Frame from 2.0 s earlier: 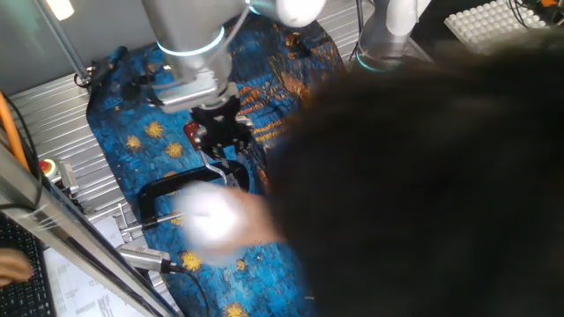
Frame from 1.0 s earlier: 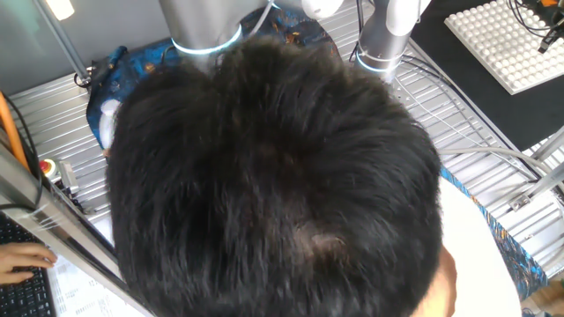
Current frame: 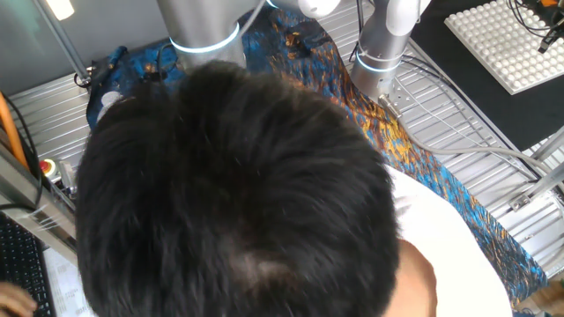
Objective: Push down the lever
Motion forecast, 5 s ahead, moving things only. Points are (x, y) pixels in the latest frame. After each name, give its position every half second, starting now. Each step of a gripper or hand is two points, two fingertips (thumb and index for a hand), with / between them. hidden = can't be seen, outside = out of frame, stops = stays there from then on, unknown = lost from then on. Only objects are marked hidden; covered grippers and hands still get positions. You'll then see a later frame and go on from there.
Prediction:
white bottle with red label: (123, 142) (115, 151) hidden hidden hidden (157, 191) (159, 191) (163, 190) stops
metal lever with red handle: hidden hidden hidden hidden hidden hidden hidden (207, 156) (209, 159) (211, 165) (222, 195)
hand on the right: outside outside outside outside outside (147, 214)/(162, 171) (168, 202)/(176, 168) (204, 182)/(200, 164) (211, 170)/(212, 159) (201, 162)/(217, 153) (223, 204)/(222, 183)
hand on the left: (9, 315)/(32, 313) (19, 291)/(34, 283) (11, 300)/(25, 291) (6, 306)/(22, 296) outside outside outside outside outside outside outside

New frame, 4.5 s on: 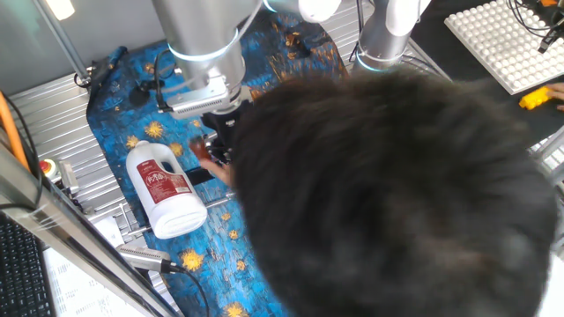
metal lever with red handle: (211, 165) (222, 195) (219, 183) (212, 165) stops
yellow toy brick: (537, 98) hidden hidden (522, 106) (511, 114) stops
hand on the right: (201, 162)/(217, 153) (223, 204)/(222, 183) (225, 196)/(226, 177) (226, 180)/(227, 165) outside outside outside outside outside outside outside
gripper: (248, 163)/(239, 166) (247, 168)/(239, 171) (252, 172)/(235, 178) (253, 172)/(236, 179) (252, 171)/(235, 178) (243, 170)/(226, 178) (230, 170)/(217, 177) (235, 170)/(220, 180) (234, 171)/(222, 178) (232, 174)/(224, 177) (237, 174)/(229, 178)

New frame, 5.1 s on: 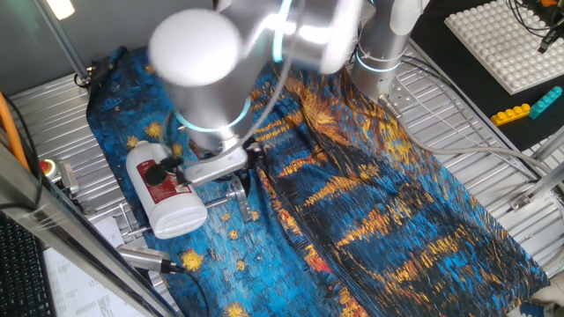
gripper: (240, 174)/(232, 178) (241, 175)/(232, 178) (231, 175)/(222, 178) (215, 173)/(207, 176) (204, 169)/(196, 173) (205, 160)/(197, 164) (205, 160)/(197, 164) (206, 156)/(198, 160) (202, 156)/(201, 156) (198, 154)/(198, 154) (196, 150)/(196, 150)

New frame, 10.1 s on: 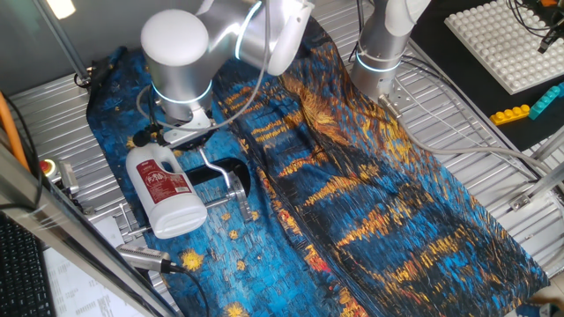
gripper: (194, 149)/(194, 149) (197, 148)/(197, 148) (196, 150)/(196, 150) (197, 148)/(197, 148) (200, 145)/(200, 145) (200, 144)/(200, 144) (200, 144)/(200, 144) (190, 137)/(190, 137) stops

